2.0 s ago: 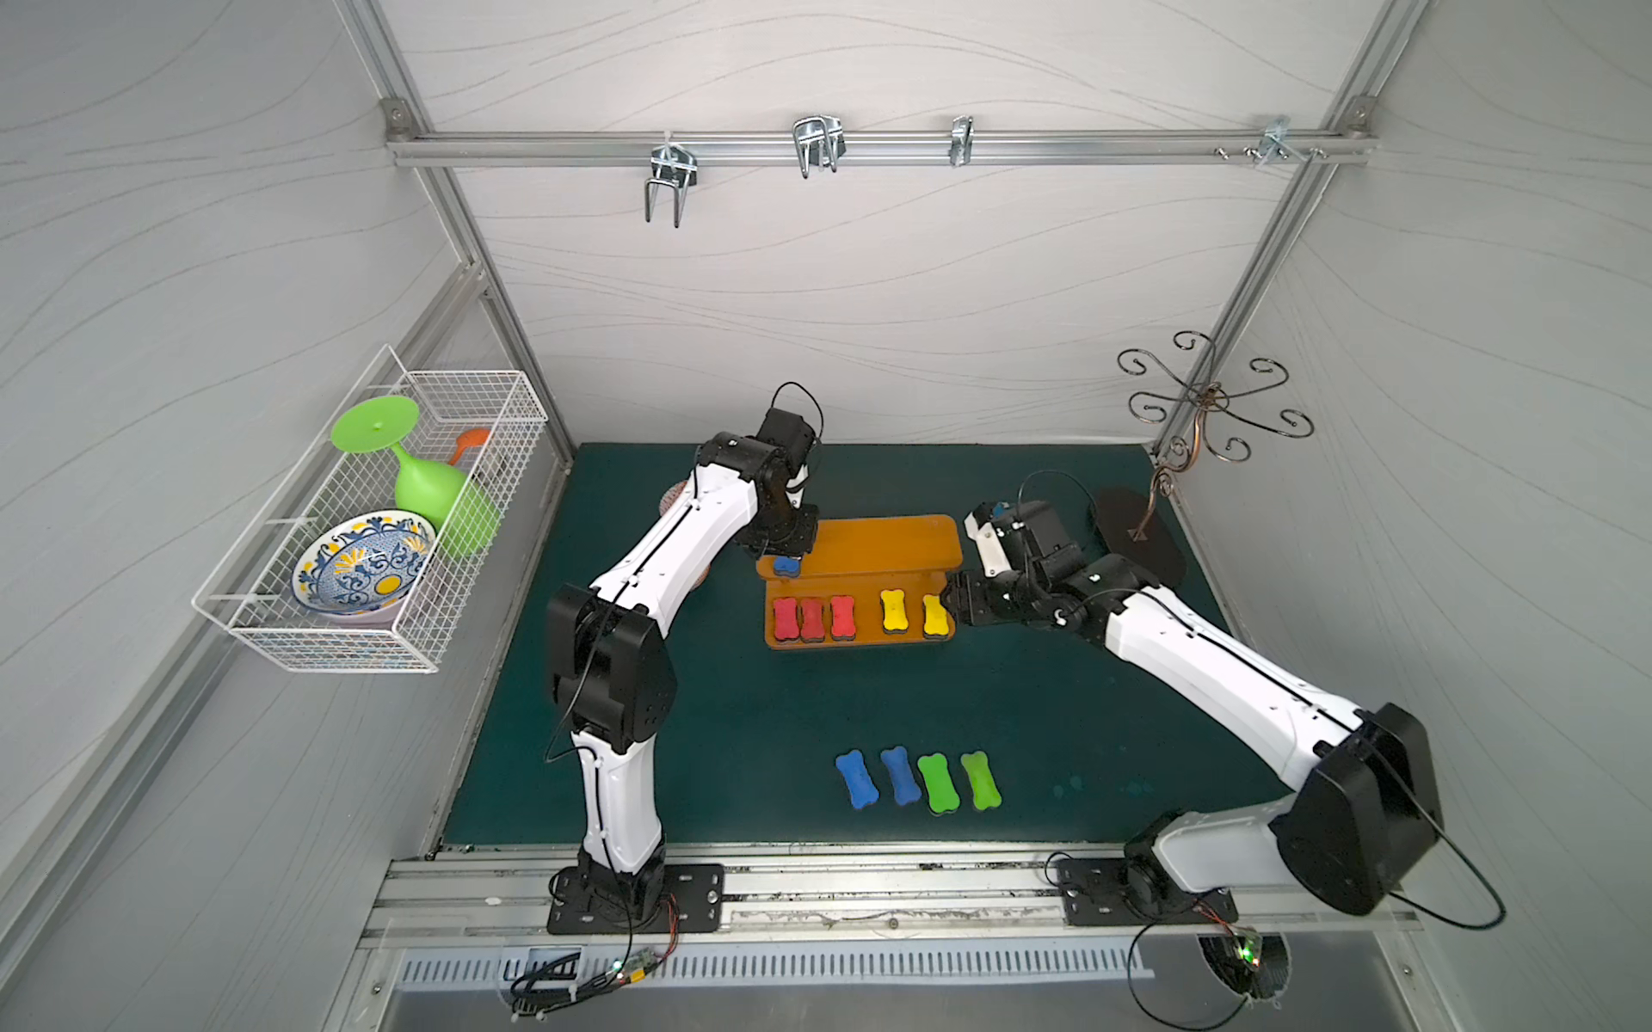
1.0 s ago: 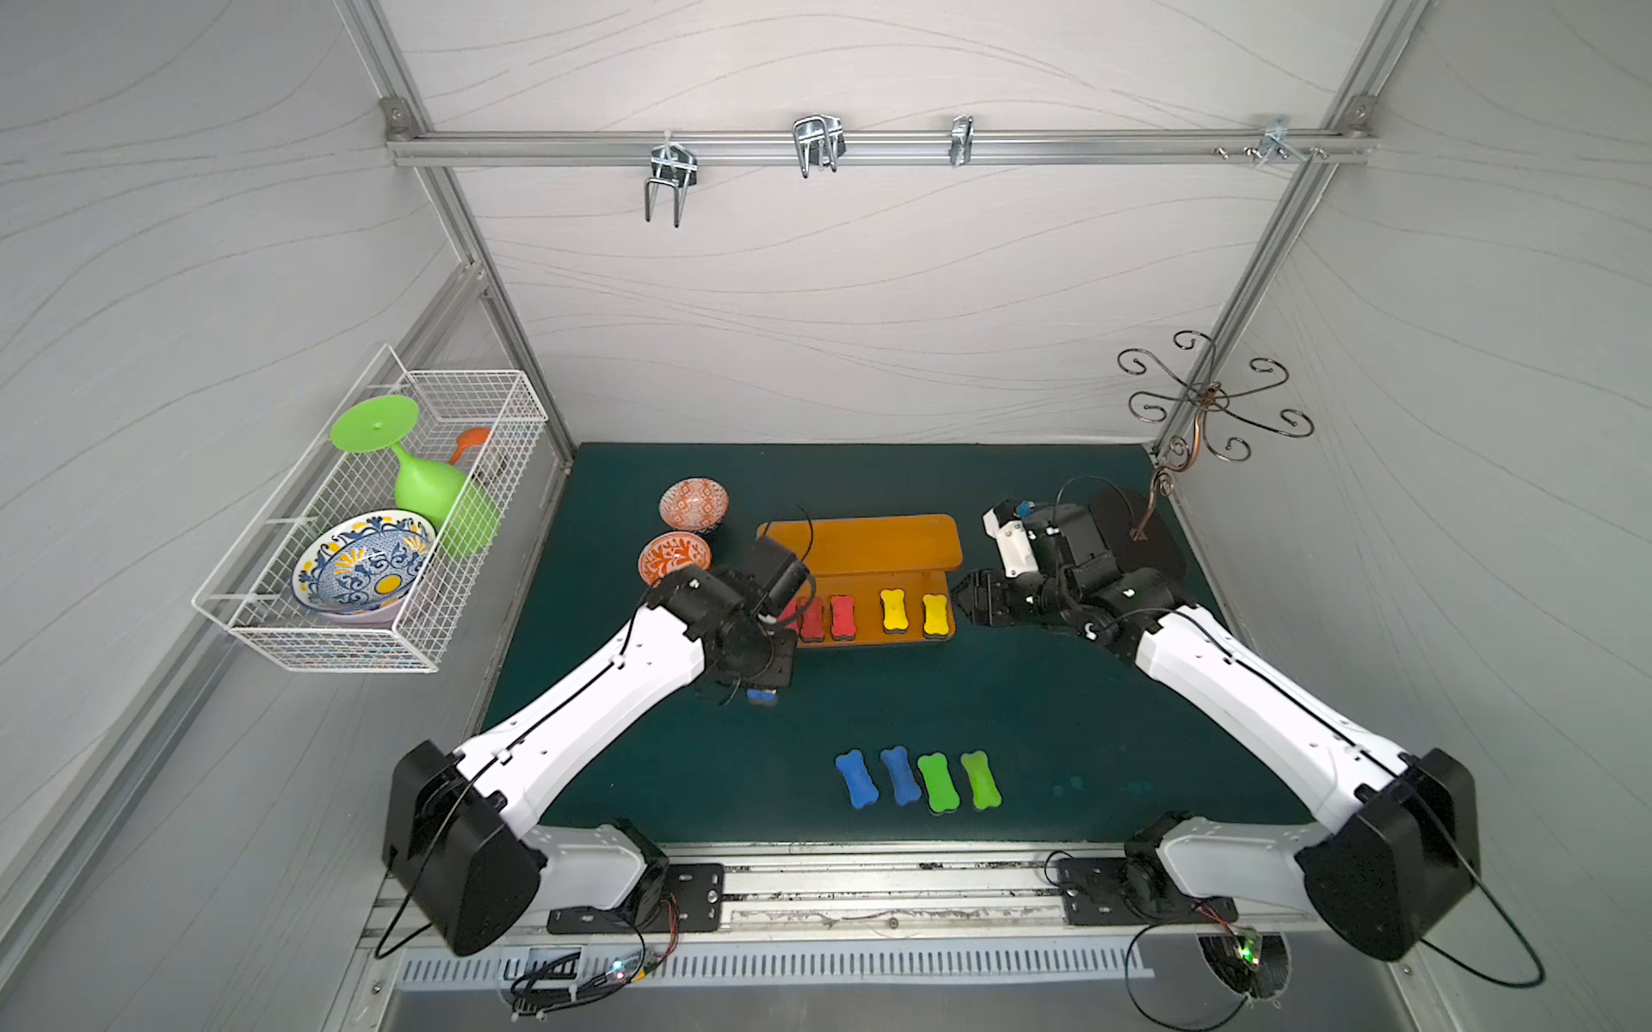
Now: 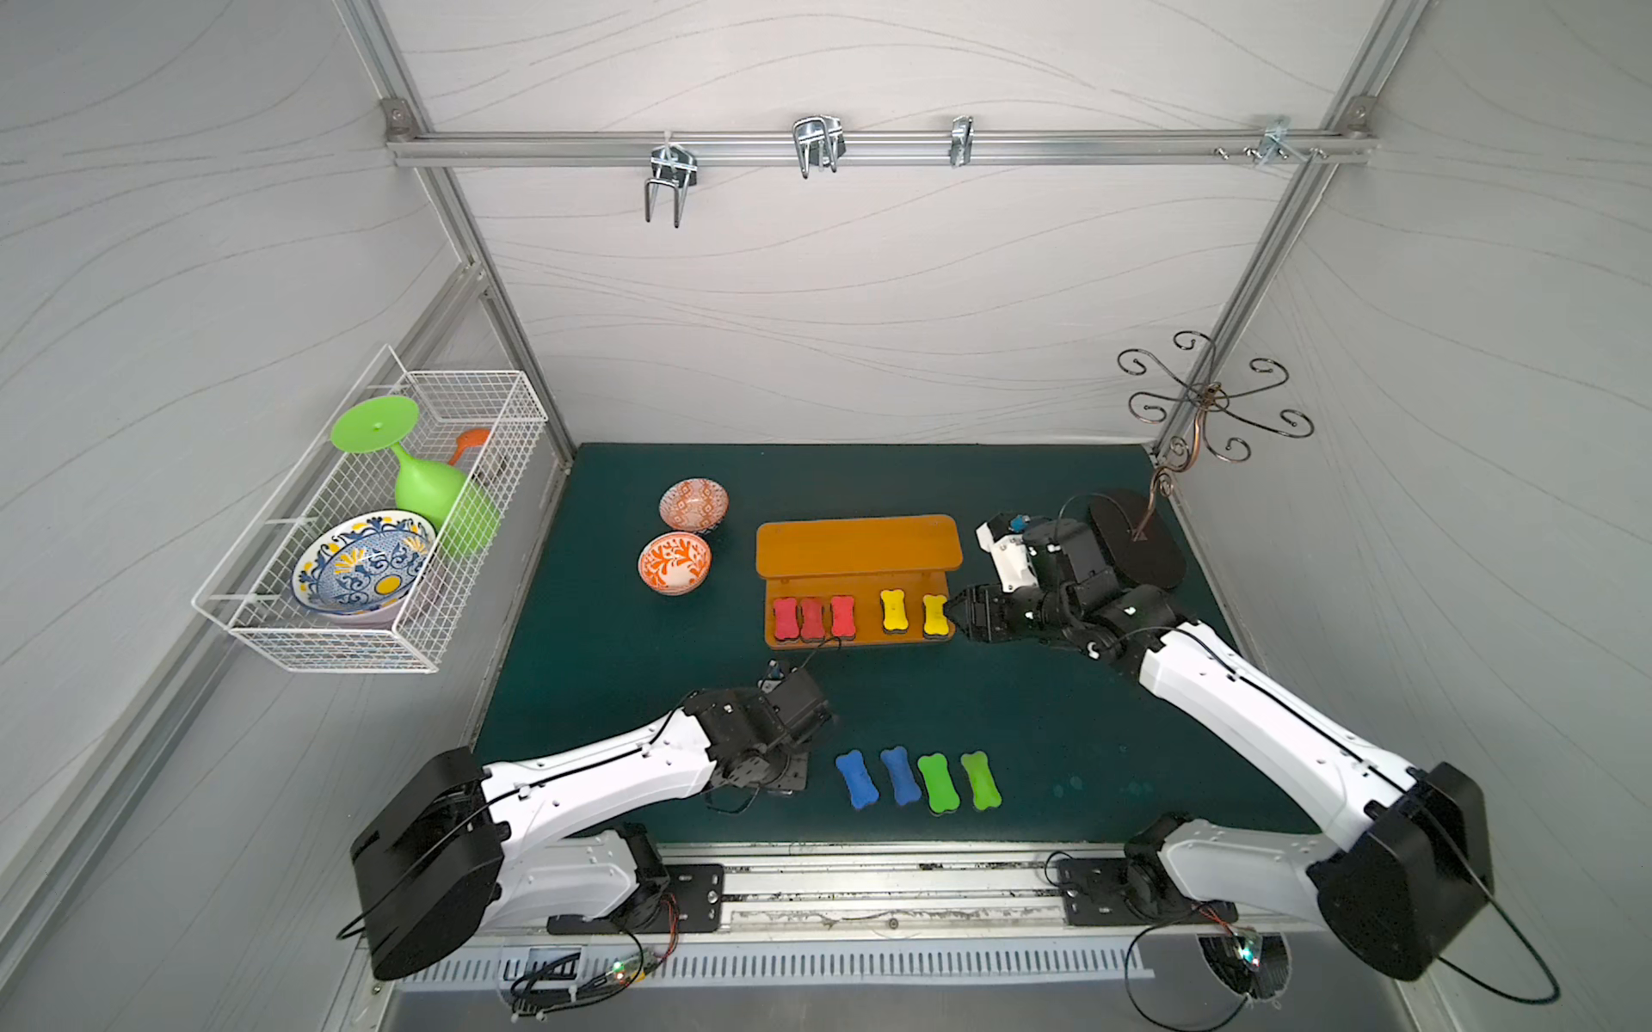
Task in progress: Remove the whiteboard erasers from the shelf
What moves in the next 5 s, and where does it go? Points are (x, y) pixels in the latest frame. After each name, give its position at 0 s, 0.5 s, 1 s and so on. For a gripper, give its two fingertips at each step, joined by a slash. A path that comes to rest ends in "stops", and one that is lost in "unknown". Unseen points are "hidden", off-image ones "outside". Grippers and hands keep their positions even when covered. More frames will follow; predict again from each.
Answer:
left gripper: (769, 782)/(803, 782) (776, 786)/(810, 786) (780, 783)/(816, 783) (775, 728)/(806, 734) (760, 573)/(759, 590) (785, 553)/(783, 568) (785, 564)/(777, 580) stops
right gripper: (945, 606)/(953, 624) (943, 607)/(951, 625) (942, 611)/(950, 629) (936, 595)/(944, 613) (935, 538)/(940, 554) (942, 534)/(949, 550) (935, 548)/(943, 562) (930, 535)/(938, 548) (930, 522)/(937, 535) (946, 562)/(954, 575) (921, 573)/(929, 589)

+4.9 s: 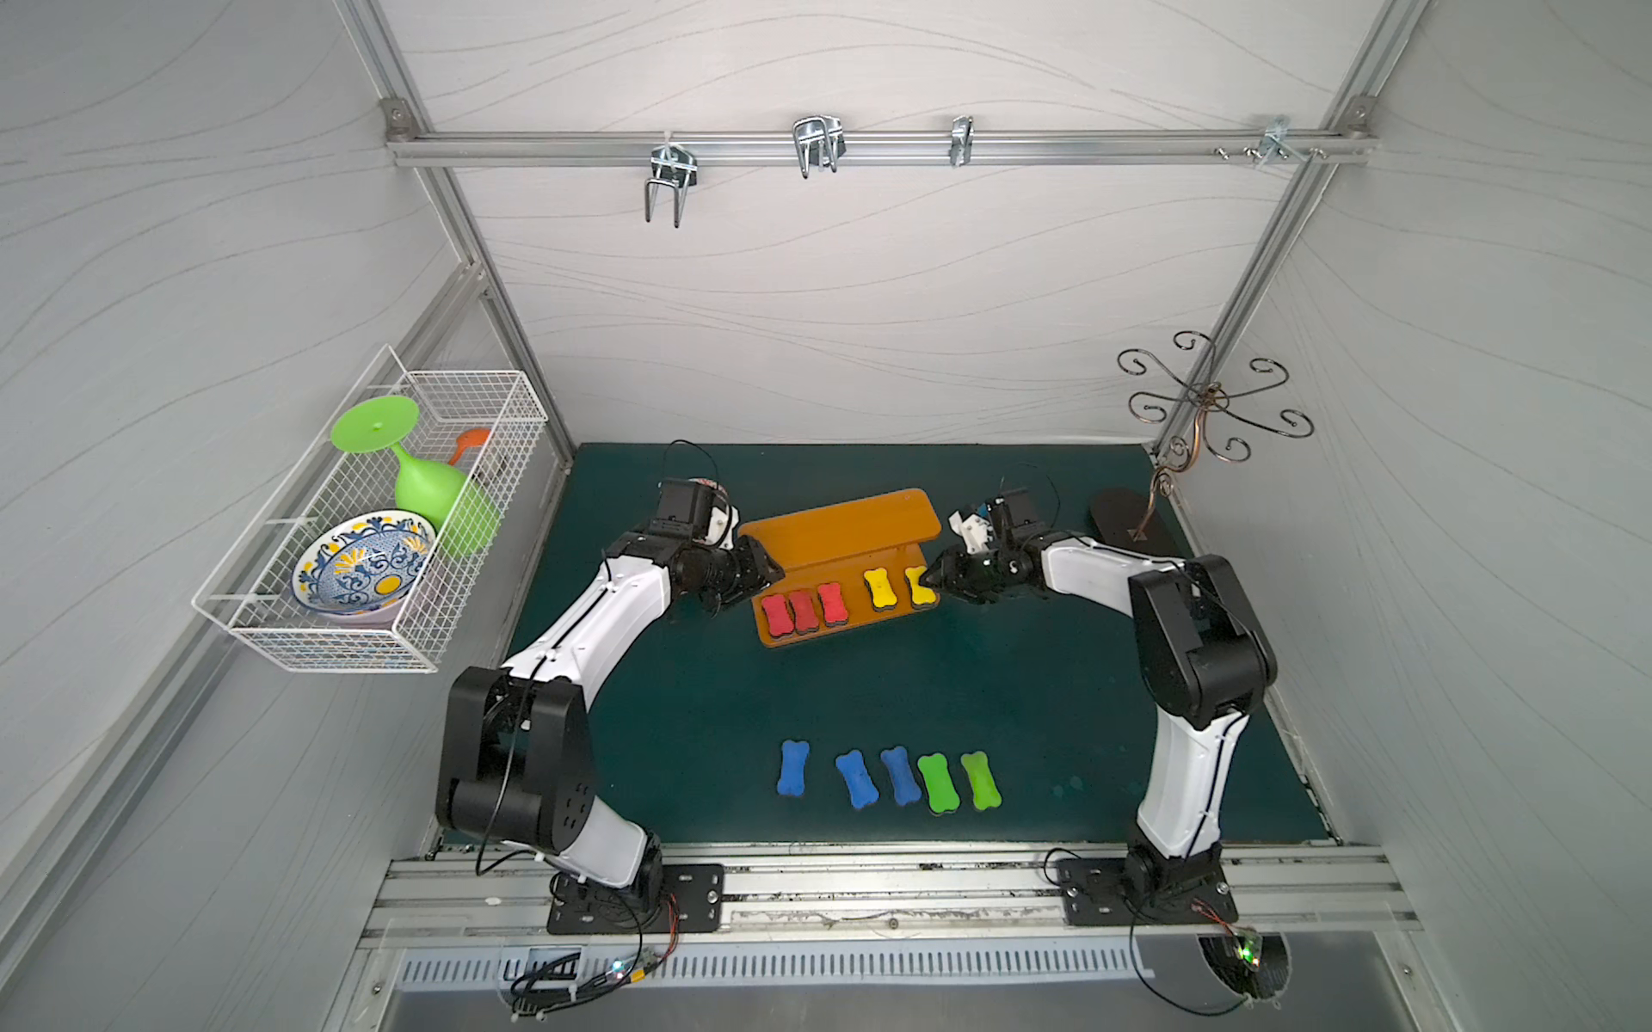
yellow eraser: (921, 586) (921, 586) (921, 593) (956, 660) (963, 697) stops
right gripper: (921, 573)/(929, 588) (919, 578)/(927, 591) (927, 585)/(934, 598) (966, 653)/(971, 668) (969, 683)/(974, 698) (938, 625)/(946, 639) (916, 590)/(925, 603) (907, 589)/(916, 602) (898, 588)/(906, 601) (887, 584)/(895, 599) (883, 588)/(891, 601)

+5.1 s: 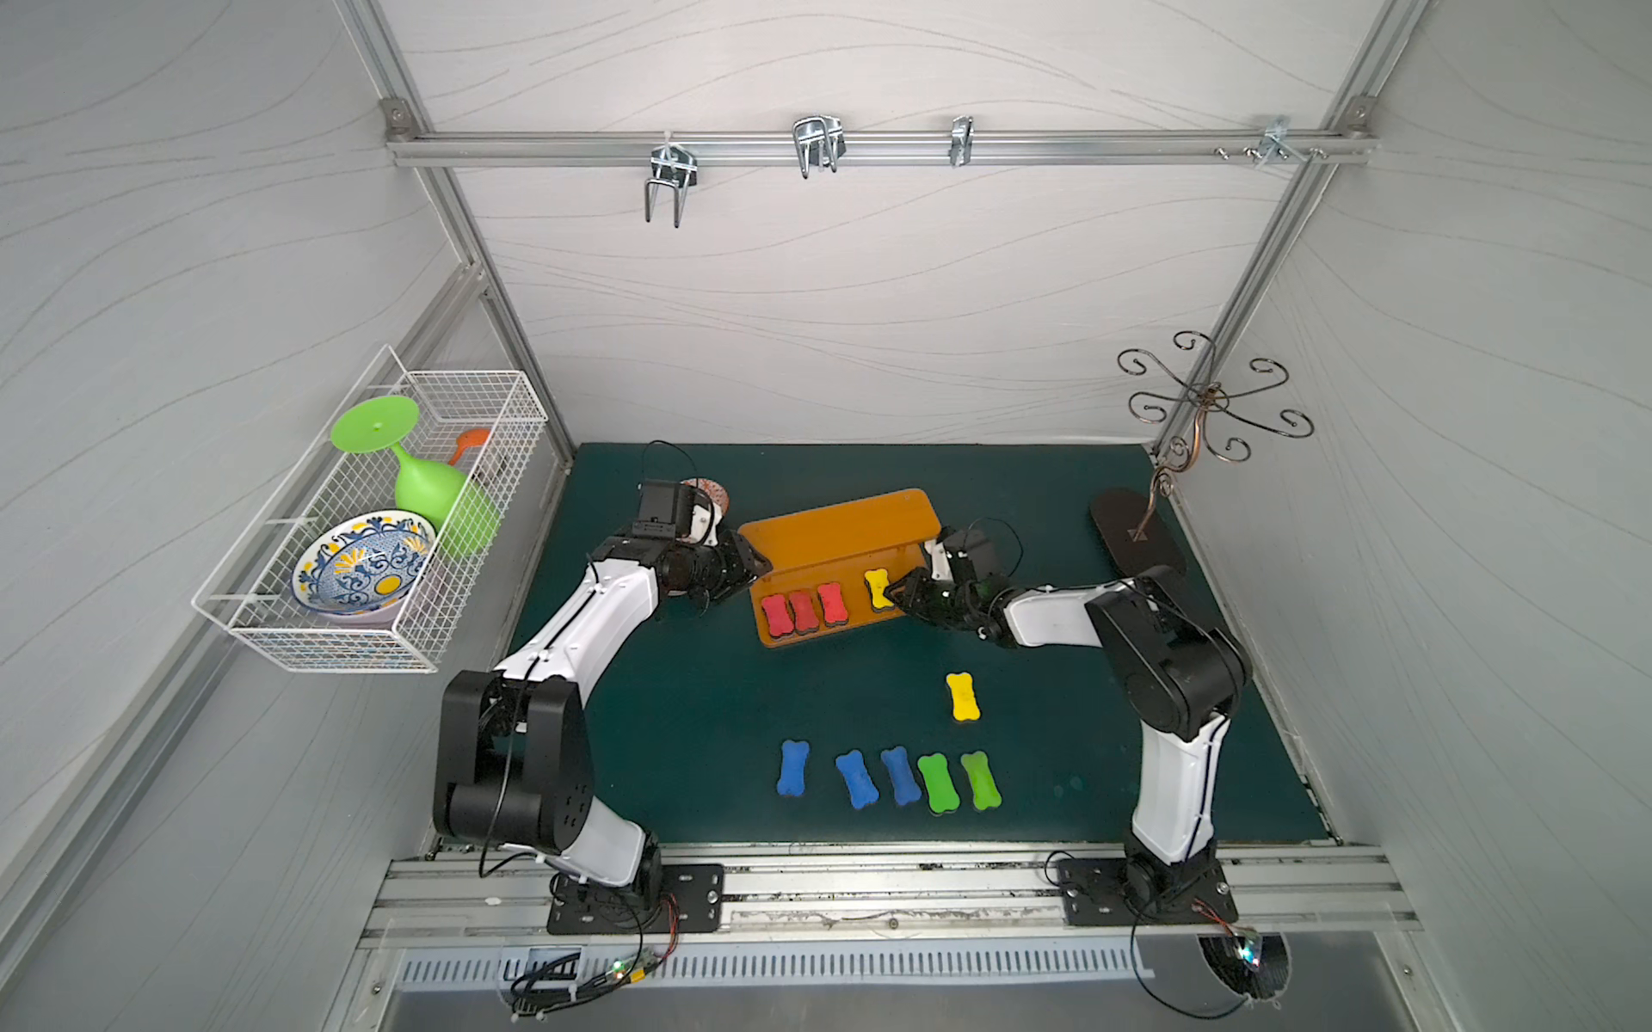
yellow eraser: (880, 588) (880, 591) (903, 621) (919, 685) (920, 696) stops
left gripper: (769, 565)/(761, 580) (769, 565)/(761, 580) (769, 565)/(761, 580) (769, 565)/(761, 581) (768, 567)/(760, 582) (764, 568)/(757, 584) (754, 600)/(755, 613) (756, 748)/(785, 748) (777, 779)/(816, 782) stops
right gripper: (883, 588)/(891, 601) (891, 591)/(896, 606) (914, 621)/(919, 636) (929, 683)/(935, 698) (931, 693)/(936, 709) (930, 701)/(936, 717) (928, 692)/(936, 712) (947, 671)/(955, 697) (960, 666)/(971, 686) stops

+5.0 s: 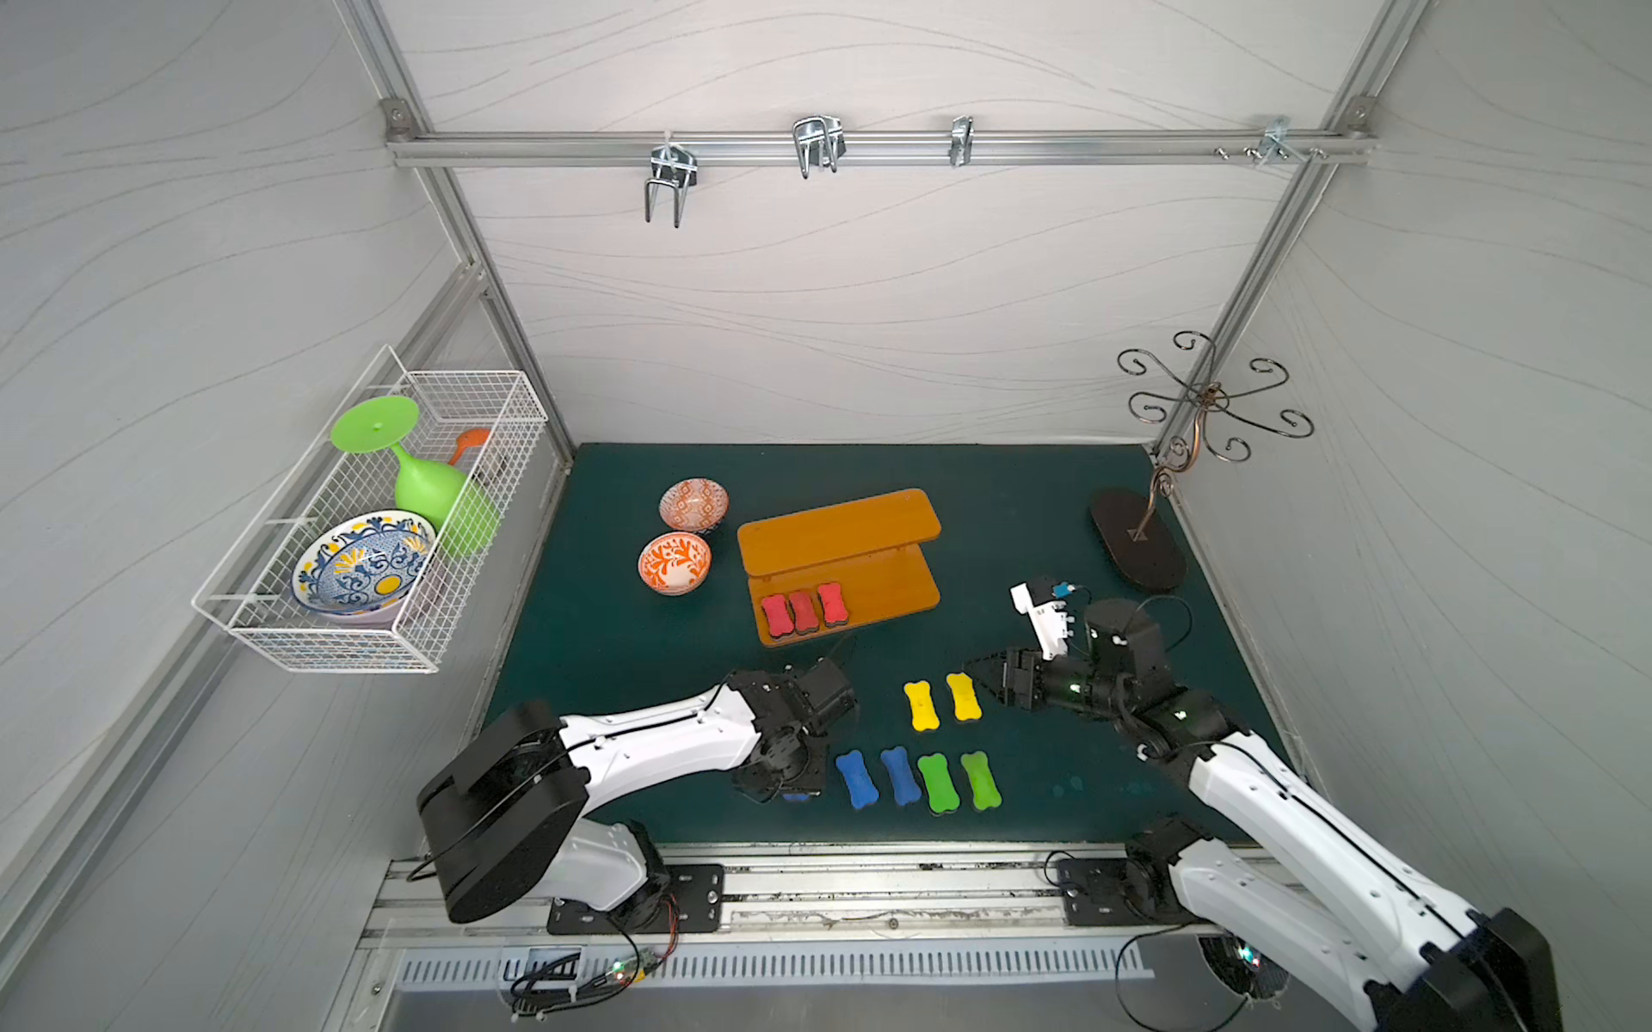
left gripper: (782, 787)/(818, 787) (795, 795)/(831, 795) (798, 797)/(836, 797) (777, 681)/(788, 692) (763, 598)/(755, 616) (759, 583)/(751, 600) (755, 567)/(748, 583) (763, 562)/(755, 578) (782, 567)/(772, 583) stops
right gripper: (968, 666)/(978, 686) (968, 666)/(978, 686) (968, 666)/(978, 686) (945, 658)/(955, 679) (923, 646)/(934, 666) (906, 627)/(916, 644) (888, 608)/(899, 622) (875, 598)/(885, 611) (865, 597)/(874, 611) (858, 593)/(865, 609) (859, 585)/(865, 601)

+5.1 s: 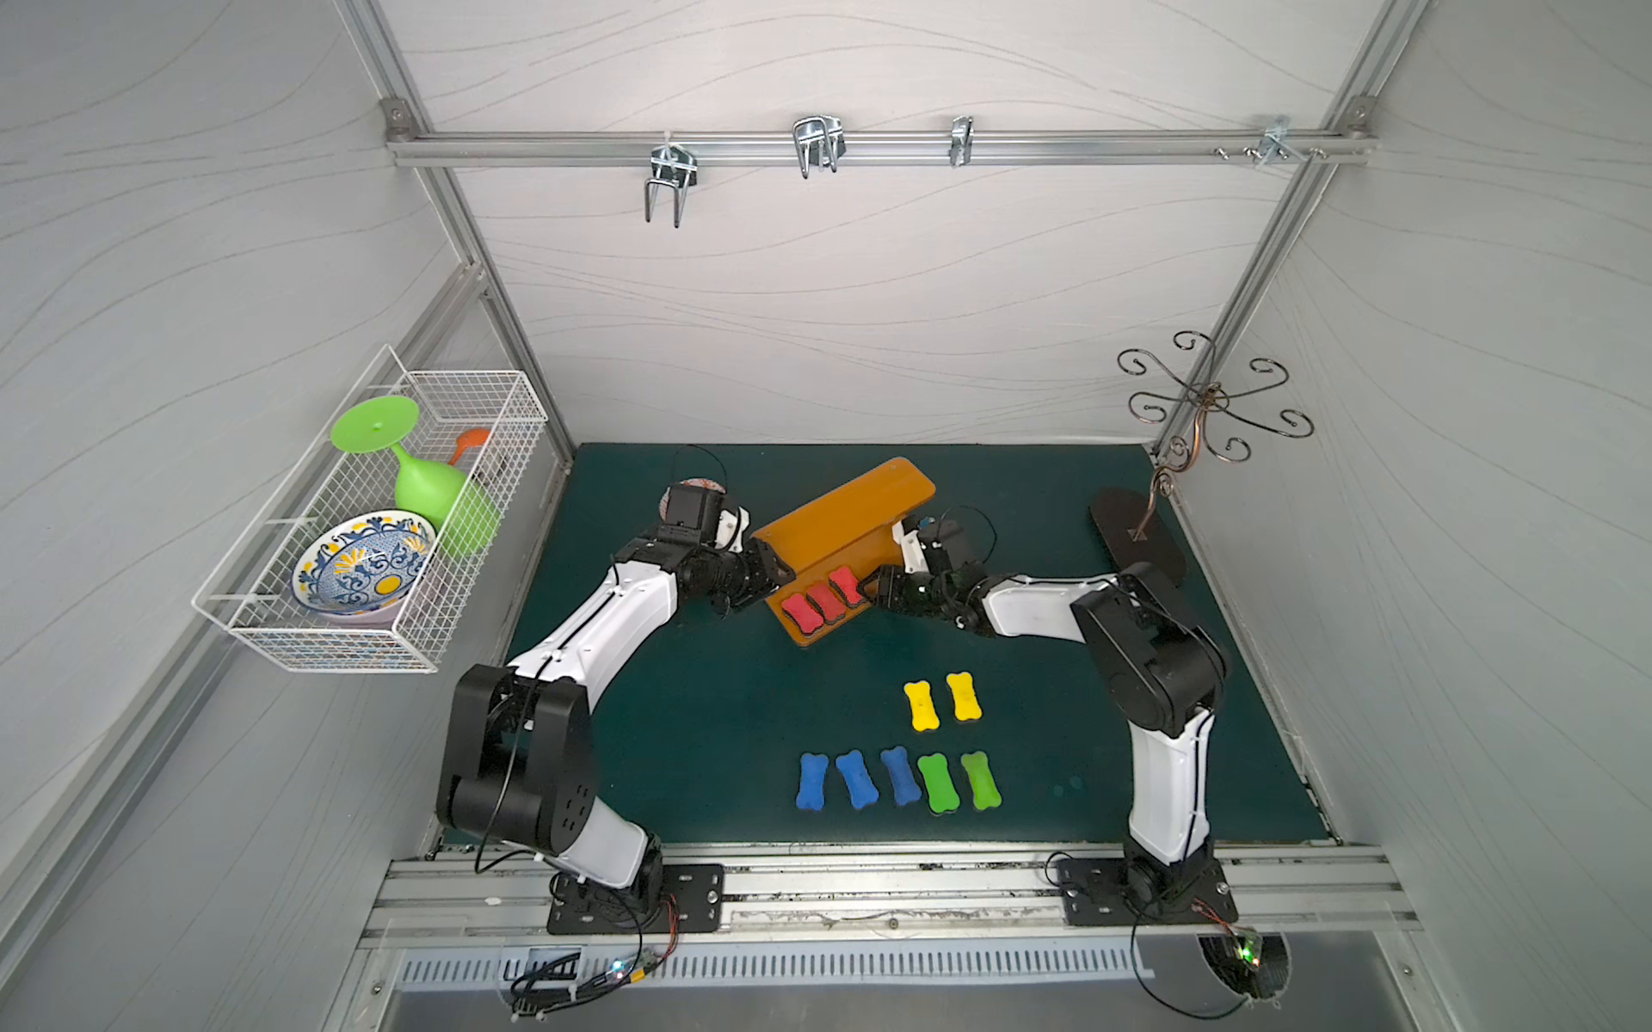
red eraser: (847, 586) (847, 586) (847, 586) (847, 586) (867, 599) (888, 668) (885, 706) stops
right gripper: (860, 583)/(865, 599) (852, 578)/(860, 593) (852, 580)/(860, 596) (857, 583)/(865, 596) (878, 599)/(883, 611) (898, 666)/(903, 681) (898, 704)/(903, 719) (896, 707)/(901, 723) (887, 674)/(893, 692) (872, 593)/(880, 609) (852, 585)/(861, 601)

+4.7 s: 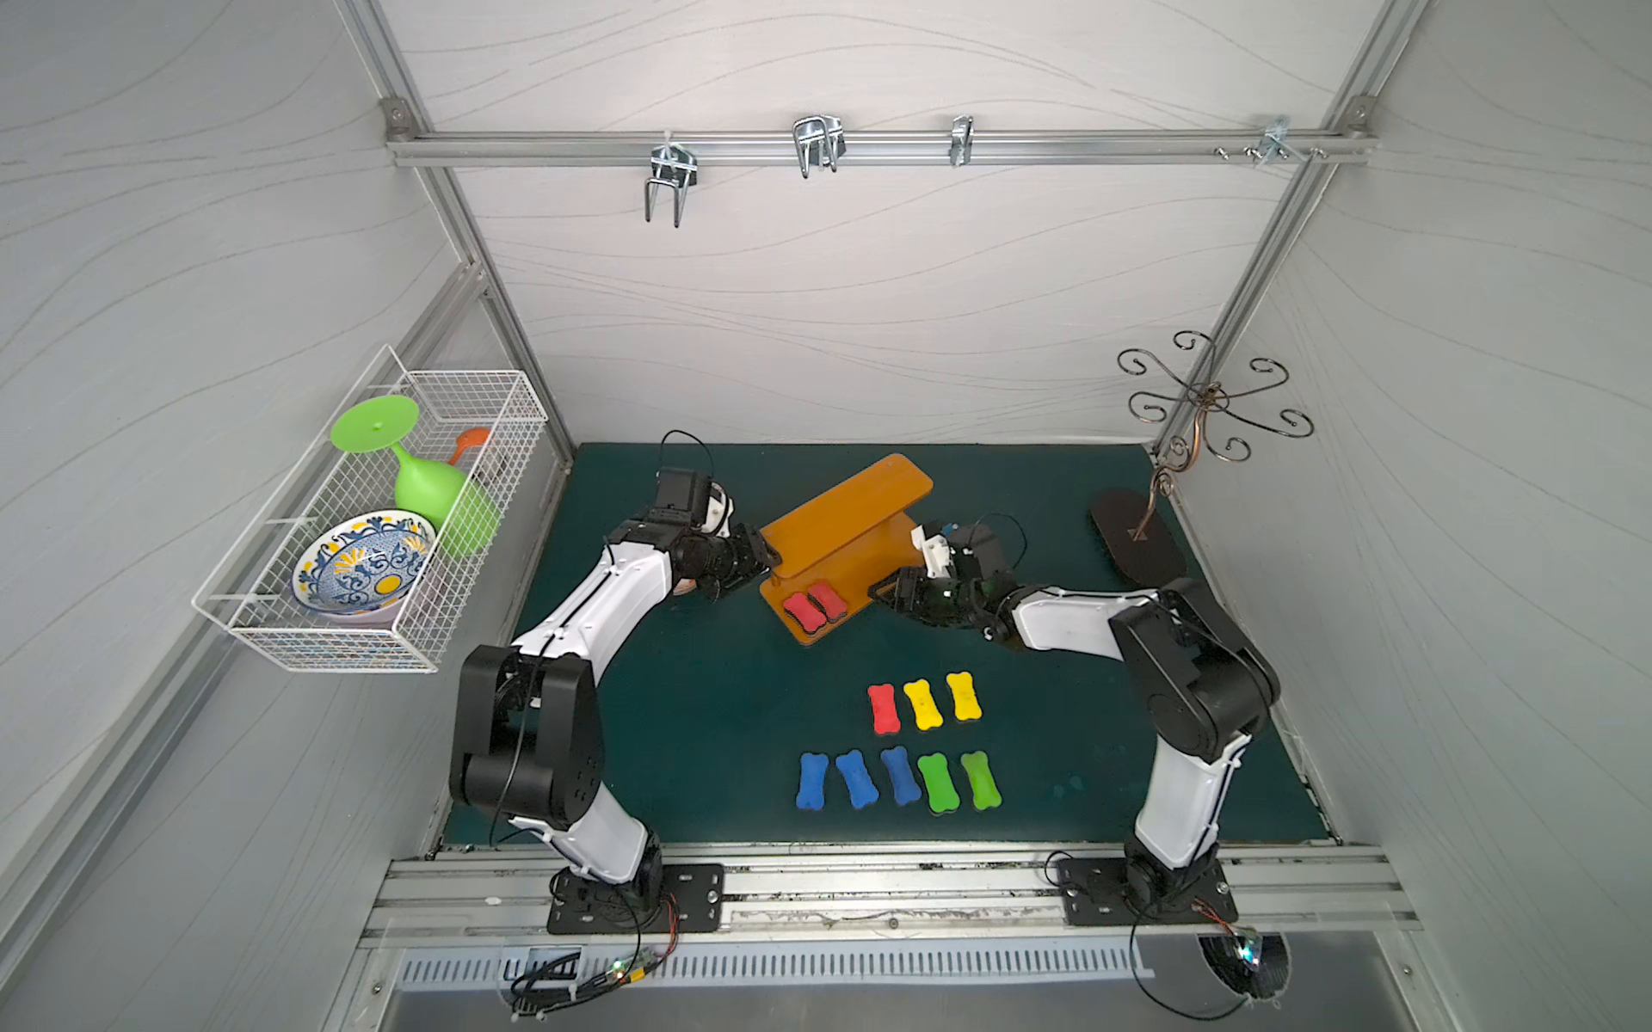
red eraser: (826, 601) (826, 601) (826, 601) (828, 601) (840, 604) (853, 670) (851, 713) stops
right gripper: (867, 588)/(875, 604) (842, 583)/(852, 599) (826, 591)/(836, 604) (832, 594)/(840, 609) (848, 600)/(854, 615) (863, 664)/(869, 681) (858, 705)/(864, 723) (847, 707)/(854, 725) (823, 642)/(832, 660) (812, 606)/(822, 622) (809, 597)/(819, 612)

